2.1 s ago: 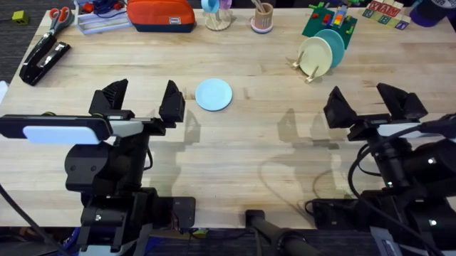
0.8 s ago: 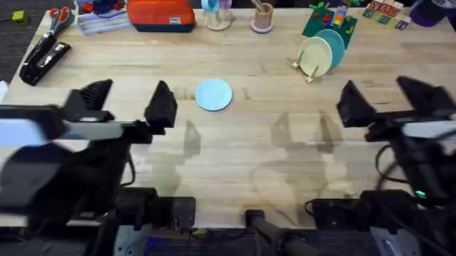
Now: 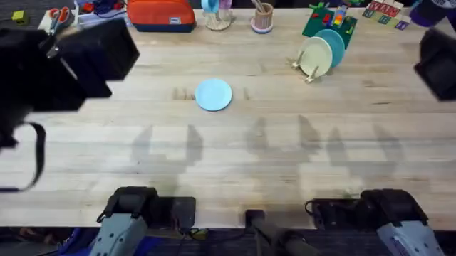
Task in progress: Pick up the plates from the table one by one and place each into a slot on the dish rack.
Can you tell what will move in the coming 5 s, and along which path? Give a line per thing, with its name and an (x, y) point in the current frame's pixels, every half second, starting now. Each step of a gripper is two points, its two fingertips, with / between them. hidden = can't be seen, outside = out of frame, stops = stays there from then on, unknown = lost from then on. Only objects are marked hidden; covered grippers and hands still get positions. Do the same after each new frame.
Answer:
robot's left gripper: (43, 29)/(113, 23) outside (81, 14)/(140, 9) (102, 34)/(152, 30) (130, 37)/(130, 37) (145, 31)/(146, 31) (175, 57)/(175, 57) (192, 78)/(192, 78) (195, 84)/(195, 84) stops
robot's right gripper: (437, 30)/outside outside (393, 9)/(452, 6) (364, 41)/(412, 40) (363, 42)/(410, 41) stops

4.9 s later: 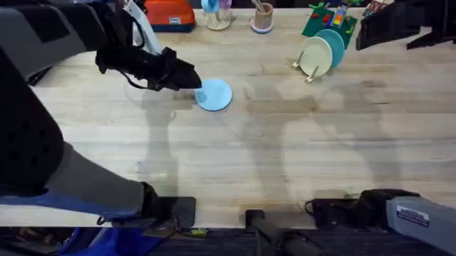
robot's left gripper: (199, 83)/(199, 83) (201, 92)/(201, 92) (206, 96)/(206, 96) (206, 96)/(206, 96) (206, 96)/(206, 96) (206, 95)/(206, 95) (206, 95)/(206, 95) (206, 95)/(206, 95) (206, 94)/(206, 94) (205, 93)/(205, 93) (183, 79)/(183, 79)
robot's right gripper: (362, 45)/(410, 44) (362, 45)/(410, 44) (362, 45)/(410, 44) (350, 44)/(392, 46) (294, 54)/(325, 55) (253, 72)/(280, 69) (234, 77)/(259, 72) (219, 81)/(243, 74) (221, 81)/(221, 81) (220, 80)/(220, 80) (219, 84)/(219, 84)

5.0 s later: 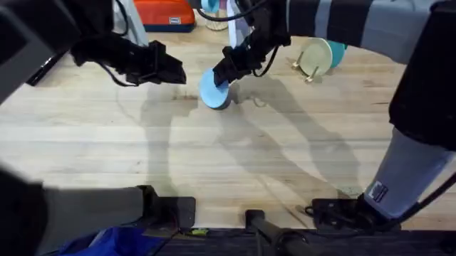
light blue plate: (214, 88) (222, 90) (237, 59) (289, 36) (341, 14) (365, 8) (375, 9) (358, 16) (347, 21) (340, 23) (334, 30)
robot's left gripper: (183, 79)/(183, 79) (162, 83)/(162, 83) (151, 87)/(152, 87) (133, 90)/(172, 89) (134, 95)/(172, 94) stops
robot's right gripper: (219, 84)/(219, 84) (227, 84)/(227, 84) (241, 53)/(241, 53) (293, 13)/(293, 13) (347, 4)/(347, 4) (372, 0)/(372, 0) (383, 1)/(383, 1) (365, 9)/(365, 9) (353, 16)/(353, 16) (348, 13)/(348, 13) (339, 24)/(339, 24)

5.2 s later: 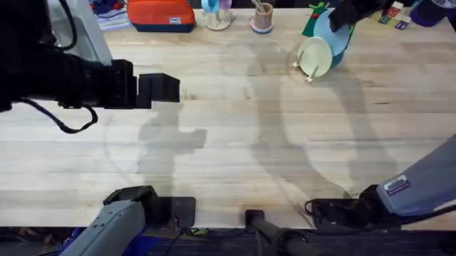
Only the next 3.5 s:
light blue plate: (331, 33) (329, 39) (329, 39) (329, 39) (323, 50) stops
robot's right gripper: (337, 28)/(337, 28) (333, 34)/(333, 34) (333, 34)/(333, 34) (333, 34)/(333, 34) (332, 35)/(335, 34) (332, 35)/(335, 34) (332, 36)/(341, 31) (329, 28)/(365, 6)

